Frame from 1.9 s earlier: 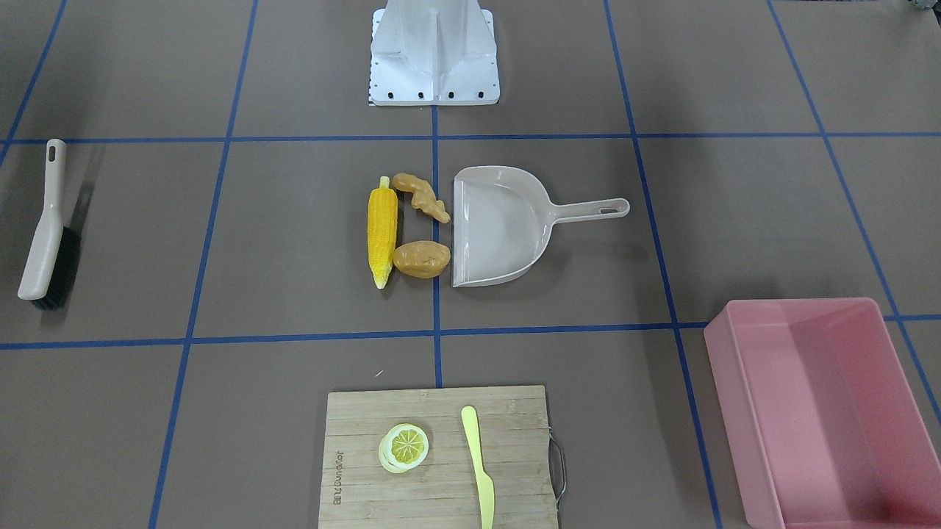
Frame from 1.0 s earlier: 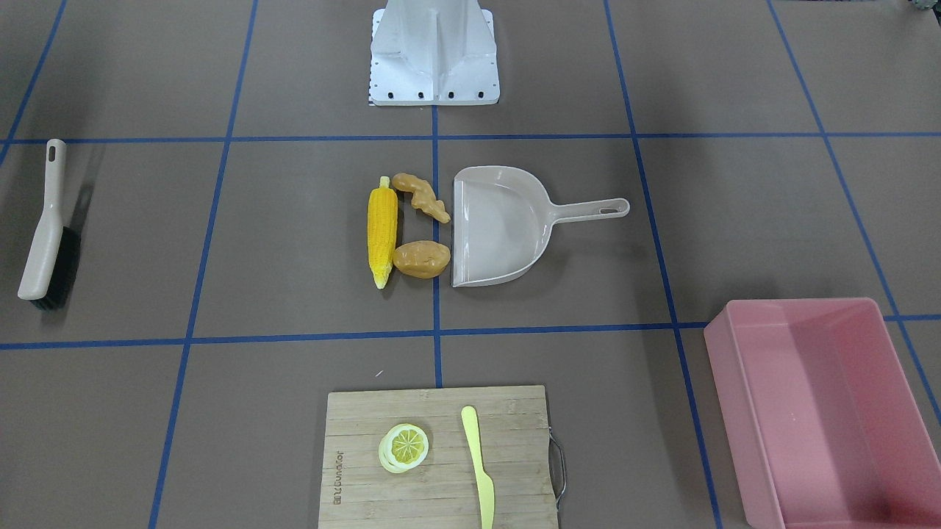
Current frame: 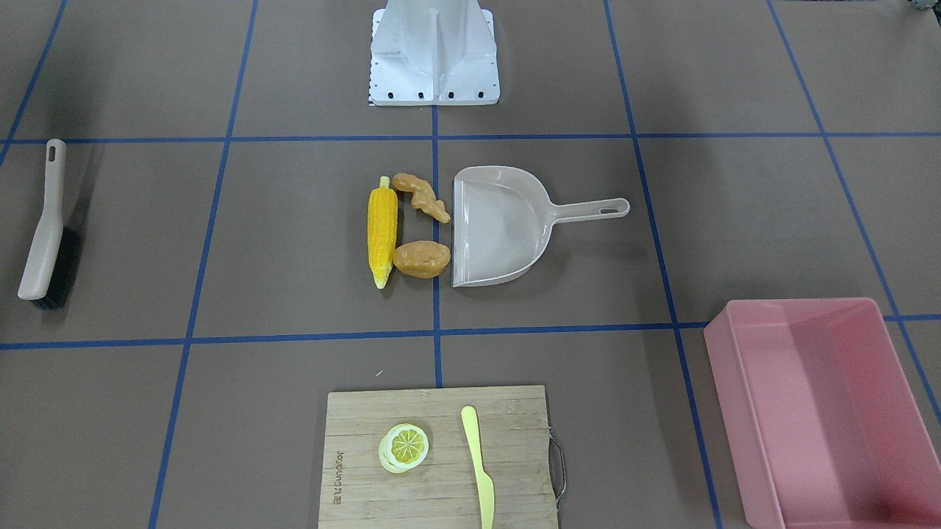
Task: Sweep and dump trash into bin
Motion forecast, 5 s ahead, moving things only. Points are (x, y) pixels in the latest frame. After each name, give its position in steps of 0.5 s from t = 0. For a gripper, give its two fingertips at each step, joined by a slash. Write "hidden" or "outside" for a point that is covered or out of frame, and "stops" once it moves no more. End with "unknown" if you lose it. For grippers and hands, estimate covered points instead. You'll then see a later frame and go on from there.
white brush with black bristles: (49, 240) (49, 240) (49, 240) (49, 240) (49, 240) (49, 240) (50, 240) (70, 220) (100, 189) (174, 167) (252, 146)
robot's left gripper: outside (921, 209)/(865, 183) (759, 239)/(710, 193) (687, 241)/(640, 194) (645, 241)/(609, 191) (646, 245)/(624, 196) (629, 225)/(616, 174) (606, 224)/(598, 174) (581, 225)/(571, 180) (583, 220)/(570, 177) (577, 230)/(564, 187)
robot's right gripper: outside outside (15, 161)/outside (54, 172)/outside (71, 175)/(17, 177) (78, 180)/(28, 181) (74, 183)/(52, 185) (78, 171)/(63, 173) (115, 124)/(100, 126) (206, 107)/(193, 107) (280, 69)/(268, 69)

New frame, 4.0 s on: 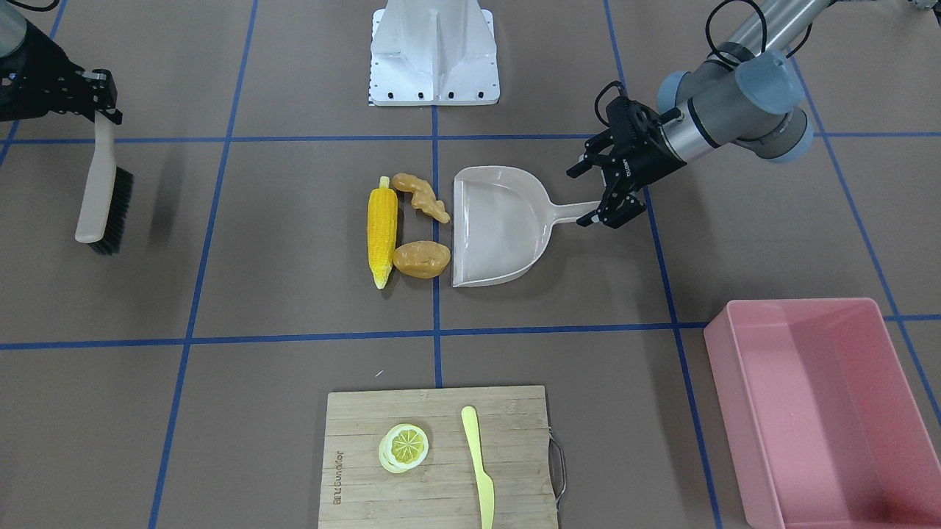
white brush with black bristles: (103, 187) (181, 165) (259, 144) (317, 137) (345, 152) (373, 167) (394, 177) (410, 180) (425, 184) (412, 181) (385, 184)
yellow corn cob: (382, 232) (382, 232) (382, 232) (385, 233) (391, 234) (397, 235) (406, 238) (419, 243) (432, 248) (431, 247) (423, 244)
brown potato: (421, 259) (421, 259) (421, 259) (422, 259) (425, 261) (429, 262) (433, 267) (438, 276) (444, 285) (440, 284) (434, 278)
ginger root: (422, 195) (422, 195) (422, 195) (424, 197) (430, 200) (437, 203) (446, 202) (458, 199) (470, 195) stops
robot's left gripper: (580, 223)/(570, 179) (583, 220)/(570, 177) (576, 231)/(563, 188) (569, 240)/(559, 197) (561, 236)/(551, 194) (553, 233)/(544, 191) stops
robot's right gripper: (121, 122)/(106, 124) (215, 103)/(201, 104) (287, 68)/(274, 68) (340, 70)/(327, 70) (368, 88)/(355, 87) (395, 107)/(381, 106) (417, 121)/(404, 120) (432, 125)/(419, 123) (451, 121)/(437, 120) (436, 110)/(422, 108) (406, 108)/(392, 107)

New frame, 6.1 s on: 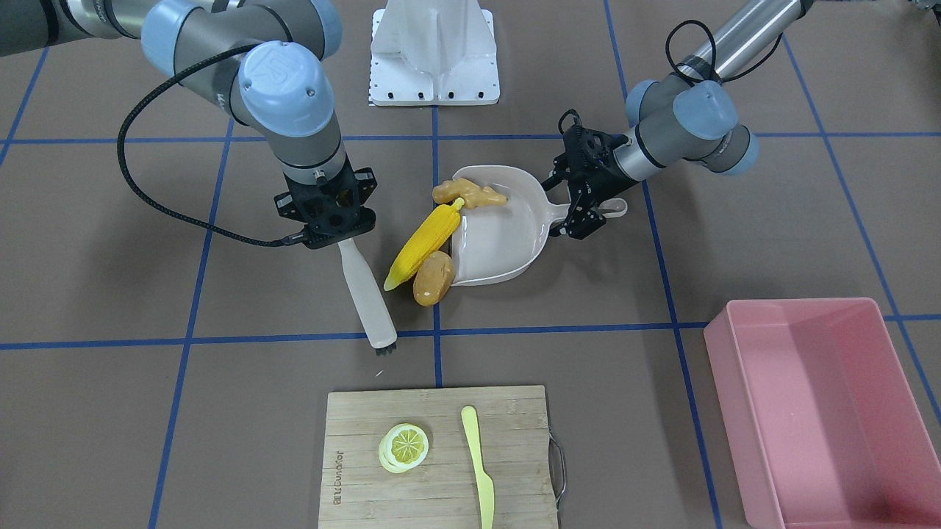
white brush with black bristles: (365, 289) (381, 289) (396, 289) (411, 280) (426, 265) (442, 249) (438, 238) (415, 231) (392, 224) (400, 215) (425, 203)
yellow corn cob: (423, 244) (424, 241) (425, 239) (426, 236) (427, 236) (428, 237) (428, 238) (429, 238) (430, 238) (442, 240) (459, 242)
brown potato: (434, 278) (433, 277) (432, 276) (438, 269) (450, 256) (463, 242) (469, 236) (470, 237) (470, 238) (480, 241) (494, 245)
robot's right gripper: (347, 215)/(332, 220) (352, 237)/(338, 244) (356, 237)/(343, 246) (369, 229)/(357, 237) (386, 206)/(375, 215) (401, 190)/(390, 199) (388, 182)/(376, 191) (356, 180)/(342, 186) (367, 167)/(352, 170) (405, 144)/(391, 146) (440, 138)/(426, 140)

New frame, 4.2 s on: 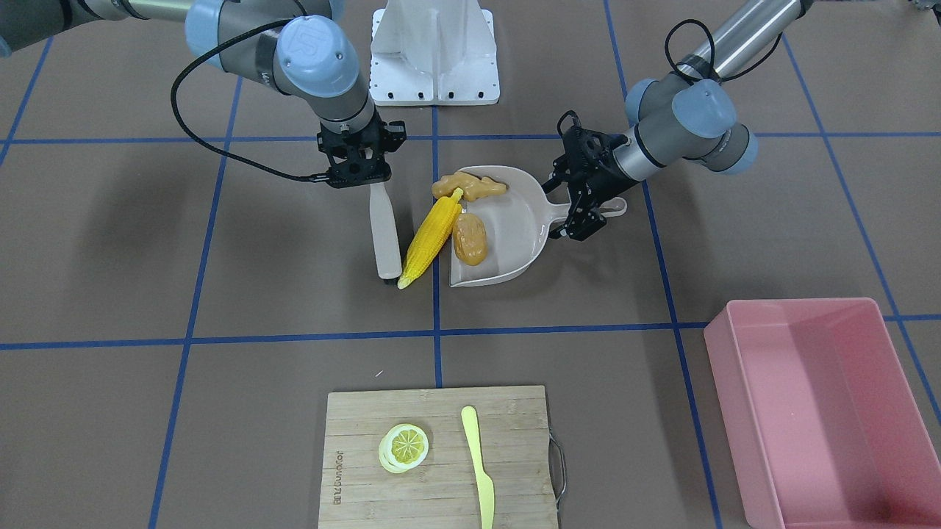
white brush with black bristles: (384, 222) (409, 210) (435, 199) (454, 188) (425, 187) (423, 170) (422, 159) (422, 170) (404, 182) (315, 203) (205, 221)
yellow corn cob: (431, 238) (448, 241) (465, 243) (481, 245) stops
brown potato: (470, 238) (485, 242) (500, 246) (513, 250) stops
ginger root: (469, 187) (469, 187) (469, 187) (469, 187) (469, 187) (471, 187) (474, 187) (483, 188) stops
robot's right gripper: (382, 157)/(368, 159) (421, 141)/(407, 143) (449, 134)/(435, 135) (462, 122)/(448, 124) (428, 119)/(414, 121) (409, 106)/(395, 108) (421, 92)/(408, 95) (438, 96)/(424, 99) (408, 114)/(394, 116) (328, 132)/(313, 132) (225, 157)/(208, 156)

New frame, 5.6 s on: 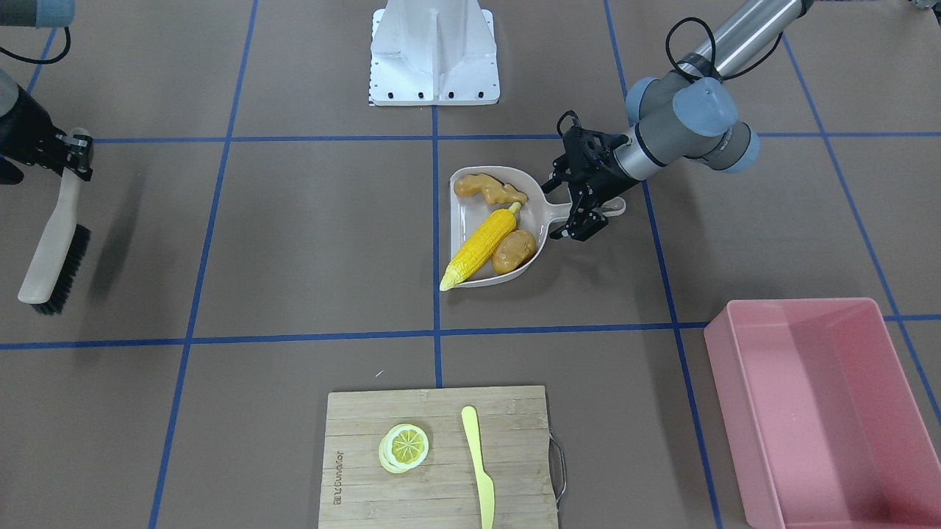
white brush with black bristles: (57, 241) (44, 235) (31, 228) (26, 227) (26, 227) (28, 226) (33, 221) (37, 216) stops
white dustpan: (504, 223) (503, 223) (502, 223) (501, 222) (501, 221) (521, 233) (572, 266) (624, 298) (682, 303) (742, 300) (772, 289)
yellow corn cob: (481, 245) (478, 244) (476, 243) (476, 242) (478, 242) (504, 256) (570, 294) (635, 331) (704, 341) (773, 343) (806, 362)
brown potato: (513, 250) (512, 250) (511, 250) (512, 249) (516, 248) (542, 257) (605, 283) (669, 310) (723, 307) (774, 296) (797, 314)
ginger root: (490, 190) (485, 189) (479, 188) (477, 187) (477, 185) (491, 197) (532, 233) (572, 268) (654, 310) (748, 353) (794, 402)
robot's left gripper: (552, 237)/(542, 195) (552, 236)/(543, 197) (547, 229)/(542, 209) (543, 223)/(540, 209) (541, 217)/(538, 202) (565, 233)/(559, 217) (604, 248)/(592, 231) (654, 259)/(637, 244) (720, 265)/(703, 253) (766, 246)/(755, 238) (767, 227)/(763, 224)
robot's right gripper: (94, 178)/(77, 177) (67, 170)/(51, 169) (59, 167)/(44, 167) (56, 168)/(42, 168) (57, 170)/(43, 170) (57, 170)/(43, 170) (57, 170)/(42, 170) (63, 169)/(31, 169) (47, 155)/outside outside outside

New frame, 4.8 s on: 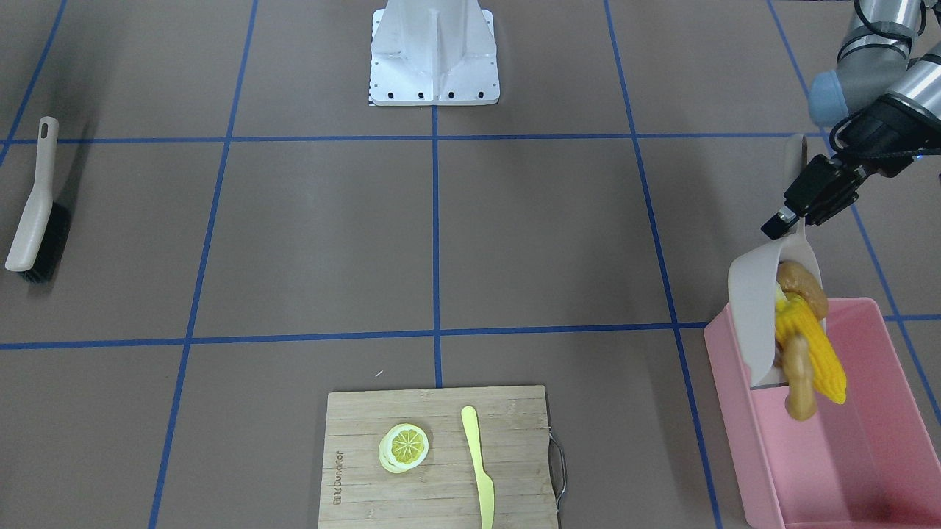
white dustpan: (775, 298) (769, 279) (756, 262) (723, 252) (691, 241) (638, 238) (573, 232) (530, 214) (519, 219) (513, 226) (511, 229)
yellow corn cob: (810, 344) (802, 384) (796, 411) (798, 406) (800, 400) stops
brown potato: (801, 289) (792, 343) (784, 387) (778, 407) (772, 426) (769, 438) stops
ginger root: (798, 376) (790, 431) (784, 472) stops
robot's left gripper: (773, 239)/(766, 235) (761, 216)/(759, 214) (769, 204)/(767, 202) (778, 201)/(773, 194) (744, 204)/(731, 188) (692, 220)/(679, 202) (623, 233)/(616, 216) (575, 219)/(573, 204) (568, 227)/(567, 212) (560, 232)/(559, 216) (559, 231)/(557, 216)

